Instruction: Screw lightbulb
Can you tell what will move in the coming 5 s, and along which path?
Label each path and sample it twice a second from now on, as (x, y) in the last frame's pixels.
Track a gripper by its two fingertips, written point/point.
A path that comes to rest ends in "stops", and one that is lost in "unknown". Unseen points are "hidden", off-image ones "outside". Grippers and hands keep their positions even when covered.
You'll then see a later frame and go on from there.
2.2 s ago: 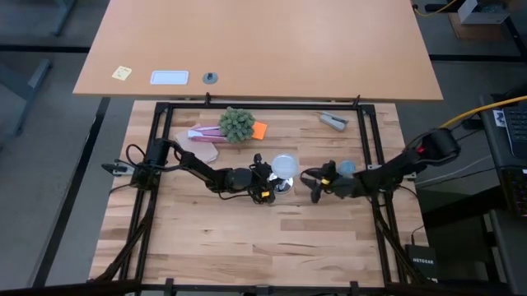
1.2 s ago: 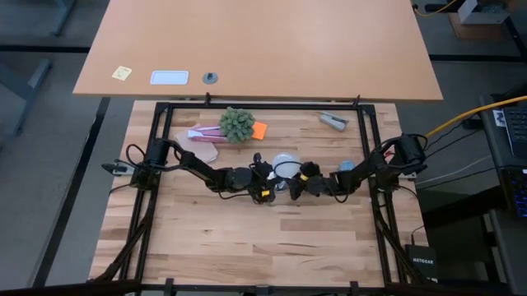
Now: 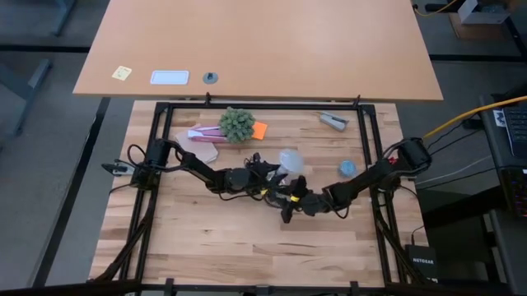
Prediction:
white light bulb: (289, 164) (287, 166) (284, 167) (282, 170) (281, 166) (272, 164) (254, 166) (248, 169) stops
robot's left gripper: (284, 167)/(287, 174) (285, 170)/(288, 177) (286, 173)/(288, 180) (286, 174)/(288, 182) (288, 169)/(290, 177) (274, 167)/(277, 174) (243, 170)/(247, 176) (238, 174)/(242, 180) (238, 174)/(242, 181) (237, 173)/(243, 181) (235, 179)/(240, 187)
robot's right gripper: (271, 198)/(274, 192) (288, 184)/(293, 178) (280, 183)/(285, 176) (280, 195)/(284, 187) (286, 200)/(290, 192) (286, 202)/(289, 193) (286, 204)/(289, 195) (286, 204)/(289, 195) (286, 204)/(289, 195) (286, 204)/(289, 195) (285, 213)/(287, 204)

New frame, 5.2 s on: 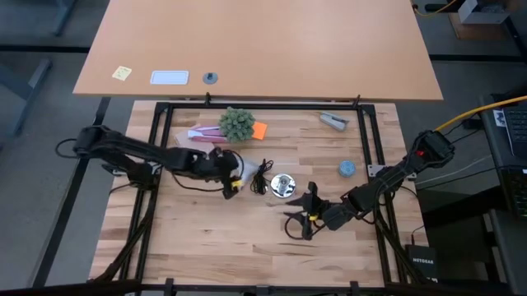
white light bulb: (245, 171) (240, 172) (229, 173) (217, 178) (210, 190) (211, 205) (223, 220) (241, 224) (253, 219) (261, 209) (262, 206)
robot's left gripper: (236, 170)/(240, 179) (219, 172)/(220, 184) (205, 173)/(207, 184) (205, 171)/(206, 175) (200, 170)/(200, 172) (207, 182)/(207, 182) (206, 182)/(206, 182) (206, 182)/(206, 183) (205, 179)/(205, 180) (200, 155)/(200, 155) (197, 145)/(197, 145)
robot's right gripper: (284, 213)/(286, 204) (280, 197)/(280, 197) (302, 180)/(302, 178) (317, 174)/(318, 171) (320, 175)/(320, 172) (317, 185)/(318, 183) (319, 186)/(319, 184) (319, 187)/(319, 185) (320, 184)/(320, 182) (323, 180)/(323, 178) (326, 162)/(326, 160)

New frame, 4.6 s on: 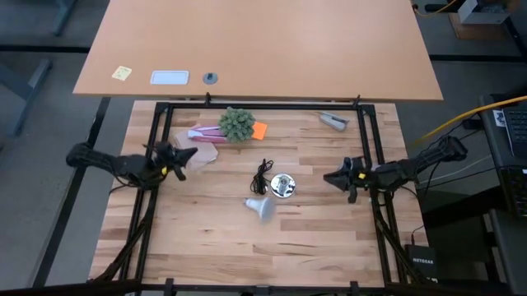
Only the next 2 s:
white light bulb: (262, 207) (262, 206) (263, 204) (259, 211) (256, 216)
robot's right gripper: (323, 179)/(323, 178) (328, 158)/(328, 157) stops

